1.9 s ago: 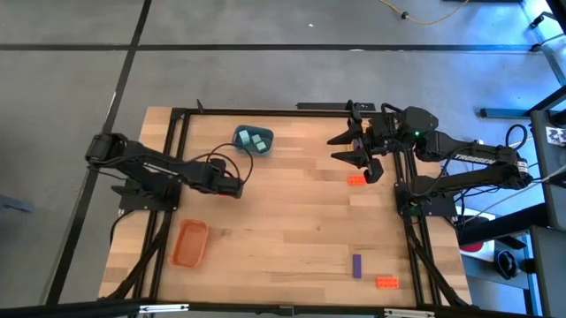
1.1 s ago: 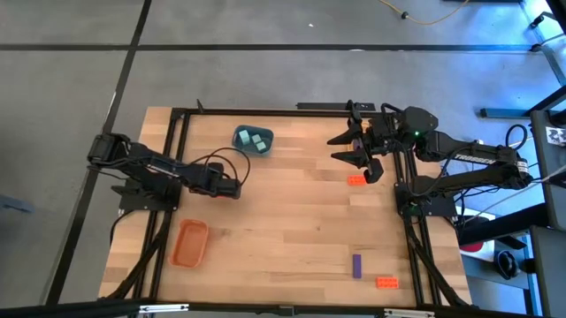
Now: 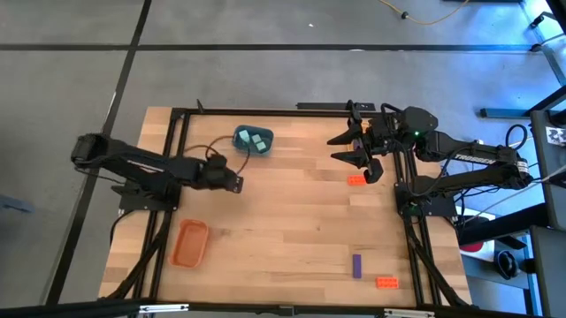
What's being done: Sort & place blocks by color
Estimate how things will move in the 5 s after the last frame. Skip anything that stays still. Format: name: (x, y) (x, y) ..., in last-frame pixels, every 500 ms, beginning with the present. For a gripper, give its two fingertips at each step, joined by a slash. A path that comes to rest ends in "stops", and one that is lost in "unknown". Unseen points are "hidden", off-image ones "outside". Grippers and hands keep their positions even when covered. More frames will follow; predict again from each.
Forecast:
red-orange toy brick: hidden (249, 154) (255, 156) (254, 156) (254, 157) (253, 173) (229, 209) (205, 242) (202, 245) (200, 247) (198, 248)
robot's left gripper: (226, 178)/(232, 179) (254, 151)/(254, 158) (258, 154)/(258, 161) (258, 155)/(258, 162) (258, 155)/(258, 162) (258, 165)/(256, 172) (245, 216)/(242, 221) (199, 247)/(198, 254) (195, 247)/(194, 255) (195, 247)/(194, 255) (194, 238)/(193, 247)
robot's right gripper: (331, 155)/(328, 143) (325, 156)/(322, 144) (314, 157)/(311, 147) stops

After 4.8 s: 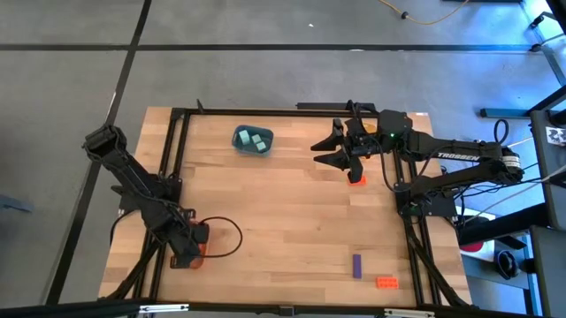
robot's left gripper: (192, 240)/(191, 248) (194, 238)/(193, 247) (192, 240)/(192, 249) (196, 238)/(194, 247) (200, 236)/(198, 245) (203, 241)/(201, 250) (205, 238)/(203, 249) (204, 233)/(201, 250) (199, 236)/(196, 254) (234, 192)/(235, 210) (245, 133)/(246, 148)

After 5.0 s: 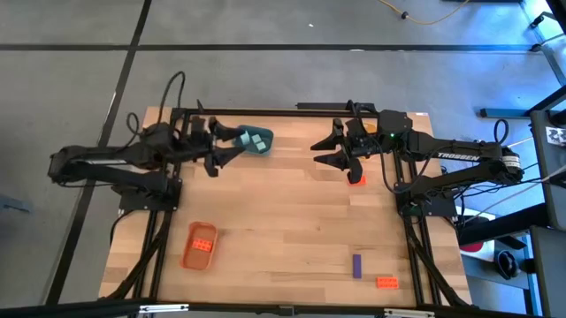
robot's left gripper: (245, 133)/(246, 148) (254, 145)/(253, 160) (254, 145)/(253, 162) (253, 142)/(254, 159) (253, 141)/(254, 157) (252, 140)/(254, 156) stops
robot's right gripper: (314, 159)/(311, 149) (314, 159)/(311, 149) (314, 159)/(311, 149) (317, 157)/(321, 154) (337, 167)/(344, 164) (351, 170)/(359, 167) (351, 169)/(359, 166) (350, 166)/(359, 164) (357, 161)/(366, 164) (357, 173)/(363, 181) (354, 172)/(363, 175)

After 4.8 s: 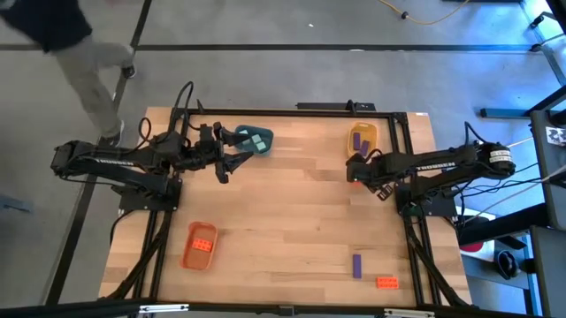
red-orange toy brick: (356, 180) (356, 180) (356, 180) hidden hidden hidden (288, 163) (283, 163) (288, 159) stops
robot's left gripper: (251, 137)/(254, 152) (251, 137)/(254, 152) (250, 134)/(253, 149) (249, 131)/(253, 146) (249, 131)/(253, 146) (248, 135)/(250, 150) (244, 146)/(245, 162) (252, 150)/(252, 166) (262, 150)/(265, 164) (266, 154)/(269, 168) (267, 152)/(271, 169)
robot's right gripper: (359, 176)/(365, 182) (351, 183)/(356, 177) (364, 186)/(363, 177) (357, 188)/(355, 174) (356, 190)/(355, 177) (346, 184)/(346, 177) (292, 168)/(294, 161) (277, 166)/(278, 159) (288, 160)/(287, 152) stops

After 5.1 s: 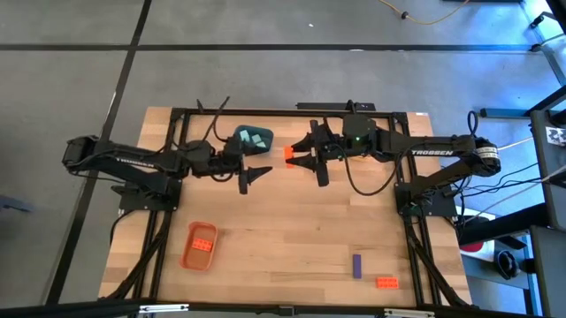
red-orange toy brick: (289, 157) (289, 157) (289, 159) (290, 155) (289, 154) (289, 154) (289, 153) (280, 151) (258, 147) (243, 149) (243, 149)
robot's left gripper: (269, 151)/(272, 168) (285, 150)/(289, 167) (288, 155)/(290, 172) (289, 157)/(289, 175) (288, 146)/(290, 164) (302, 148)/(304, 166) (301, 150)/(302, 160) (297, 150)/(298, 158) (270, 148)/(271, 155) (256, 149)/(257, 156) (256, 150)/(257, 157)
robot's right gripper: (287, 160)/(286, 152) (287, 161)/(286, 152) (287, 161)/(286, 152) (287, 158)/(286, 149) (287, 158)/(286, 148) (287, 158)/(286, 149) (287, 158)/(286, 149) (288, 158)/(287, 142) (319, 158)/(319, 141) (324, 157)/(322, 143) (324, 157)/(322, 142)

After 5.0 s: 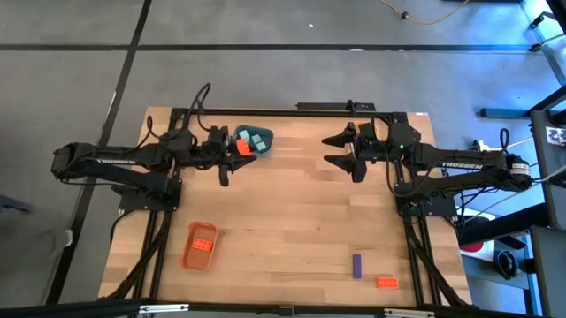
red-orange toy brick: (243, 149) (243, 152) (242, 155) (241, 163) (213, 223) hidden hidden hidden hidden (196, 258) (196, 258)
robot's left gripper: (256, 150)/(257, 157) (255, 154)/(255, 160) (255, 157)/(255, 164) (255, 166)/(253, 173) (219, 221)/(217, 229) (197, 253)/(195, 261) (202, 251)/(200, 259) (202, 247)/(199, 258) (199, 248)/(195, 261) (226, 194)/(225, 207) (251, 144)/(251, 156)

